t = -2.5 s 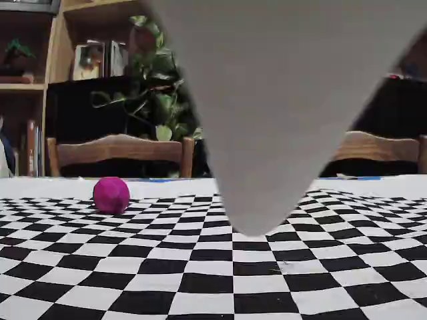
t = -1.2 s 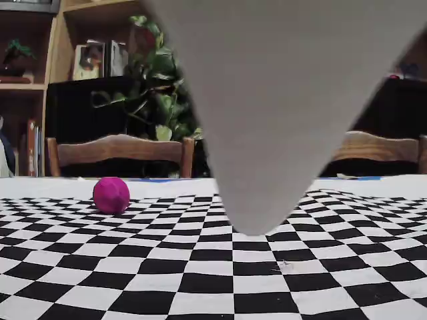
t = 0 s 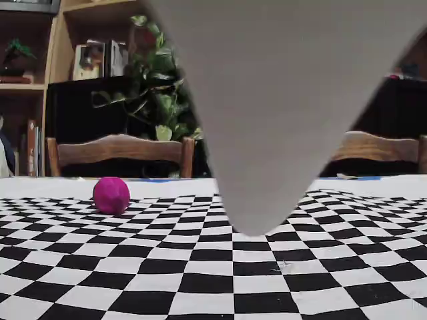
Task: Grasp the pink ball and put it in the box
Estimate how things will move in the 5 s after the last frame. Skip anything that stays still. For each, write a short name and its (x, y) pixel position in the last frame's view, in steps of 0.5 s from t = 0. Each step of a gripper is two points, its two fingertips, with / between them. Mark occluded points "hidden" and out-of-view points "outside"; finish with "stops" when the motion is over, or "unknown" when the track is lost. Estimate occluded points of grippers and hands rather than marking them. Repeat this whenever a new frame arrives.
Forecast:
white robot gripper: (248, 229)/(252, 233) (248, 229)/(252, 233) (248, 229)/(252, 233) (246, 186)/(249, 189) (241, 113)/(245, 116) (239, 70)/(242, 73) outside outside outside outside outside

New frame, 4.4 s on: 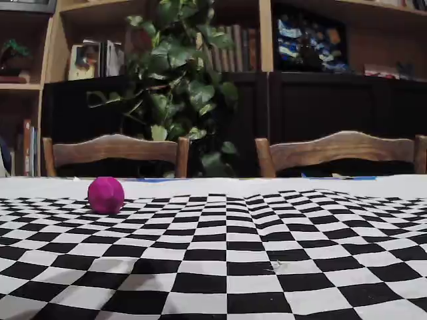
pink ball: (106, 195) (107, 195) (120, 195) (133, 195) (151, 195) (187, 194) (223, 194) (244, 194) (243, 194) stops

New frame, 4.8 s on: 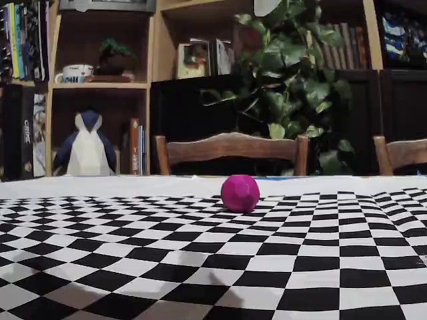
pink ball: (240, 193) (240, 193) (240, 193) (238, 193) (234, 193) (231, 193) (226, 193) (222, 193) (217, 193) (205, 193) (199, 193)
white robot gripper: (81, 9)/(259, 14) (88, 18)/(258, 28) (96, 34)/(256, 48) (103, 49)/(254, 66) (108, 64)/(253, 81) (113, 78)/(252, 97) (119, 93)/(251, 111) (126, 108)/(250, 124) (133, 123)/(248, 137) (137, 131)/(248, 145) (141, 141)/(247, 153)

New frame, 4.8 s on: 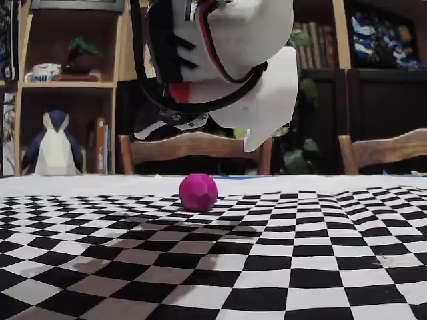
pink ball: (198, 193) (199, 192) (200, 192) (203, 192) (206, 192) stops
white robot gripper: (139, 137)/(248, 149) (143, 147)/(247, 159) (146, 157)/(246, 168) (148, 155)/(245, 167) (149, 153)/(245, 165) (150, 156)/(245, 168) (151, 160)/(244, 172) (152, 165)/(244, 177) (153, 169)/(244, 179) stops

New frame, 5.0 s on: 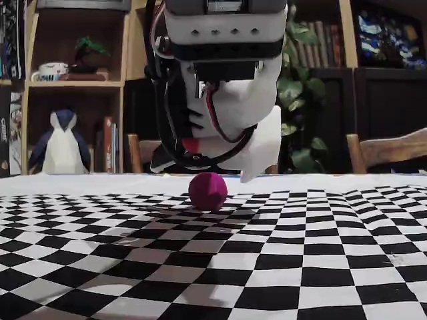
pink ball: (207, 192) (207, 192) (207, 192) (207, 192) (207, 192) (207, 192) (207, 192) (207, 192) (207, 192) (211, 190) (217, 188)
white robot gripper: (155, 171)/(244, 181) (155, 174)/(244, 184) (155, 177)/(244, 187) (156, 178)/(244, 188) (160, 180)/(244, 188) (167, 181)/(244, 188) (174, 182)/(244, 187) (175, 185)/(244, 189) (175, 187)/(244, 192) (181, 187)/(244, 191) (191, 186)/(244, 189)

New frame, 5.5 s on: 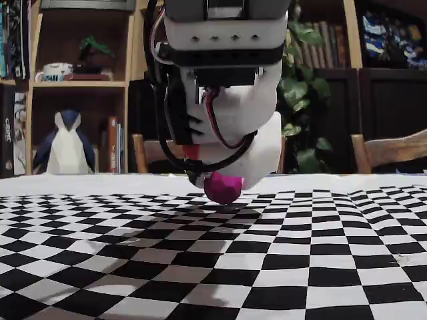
pink ball: (223, 185) (222, 142) (222, 99) (222, 59) (222, 31) hidden hidden hidden hidden hidden hidden
white robot gripper: (201, 185)/(245, 187) (200, 143)/(245, 145) (198, 101)/(245, 103) (197, 62)/(246, 64) (195, 35)/(247, 37) outside outside outside outside outside outside

